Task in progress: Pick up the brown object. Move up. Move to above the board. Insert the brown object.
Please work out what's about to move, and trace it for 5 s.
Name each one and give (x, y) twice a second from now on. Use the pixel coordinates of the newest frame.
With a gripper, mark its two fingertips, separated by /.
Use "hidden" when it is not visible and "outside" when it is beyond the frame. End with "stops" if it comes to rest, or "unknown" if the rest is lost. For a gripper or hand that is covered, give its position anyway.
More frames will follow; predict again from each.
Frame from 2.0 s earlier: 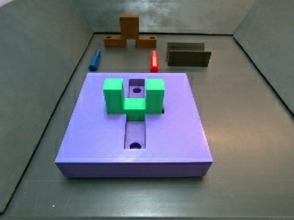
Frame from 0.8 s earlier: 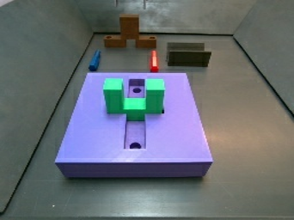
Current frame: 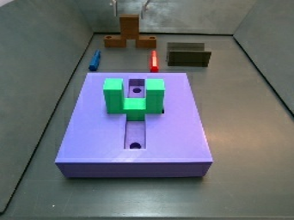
brown T-shaped block: (130, 34) (130, 34) (130, 34) (130, 33) (129, 33) (129, 33) (129, 33) (128, 10) (126, 0) hidden hidden
gripper: (142, 17)/(116, 15) (141, 27)/(116, 25) (141, 30)/(117, 28) (137, 27)/(122, 26) (135, 27)/(124, 26) (134, 27)/(123, 26) (134, 27)/(123, 26) (134, 10)/(122, 10) outside outside outside

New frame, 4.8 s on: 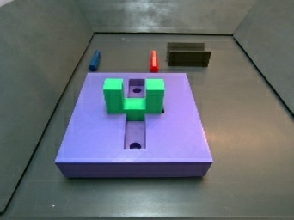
brown T-shaped block: hidden hidden (145, 0) (142, 0) (138, 0) (137, 2) (137, 9) (136, 28) (135, 43) (134, 56) (136, 68)
gripper: outside outside outside outside outside outside outside outside (133, 24)/(133, 14) (131, 43)/(132, 32) (138, 54)/(140, 42)

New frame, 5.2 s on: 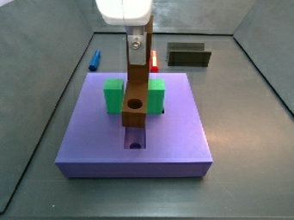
brown T-shaped block: (137, 70) (136, 70) (127, 65) (134, 66) (137, 72) (138, 80) (135, 86) (133, 91) (133, 96) (134, 100) (135, 104)
gripper: (138, 55)/(141, 43) (136, 55)/(139, 43) (126, 51)/(128, 39) (132, 50)/(134, 38) (136, 56)/(137, 44) (138, 67)/(139, 55) (134, 73)/(137, 61) (133, 81)/(135, 69) (132, 87)/(135, 74) (134, 86)/(135, 74) (136, 89)/(136, 77)

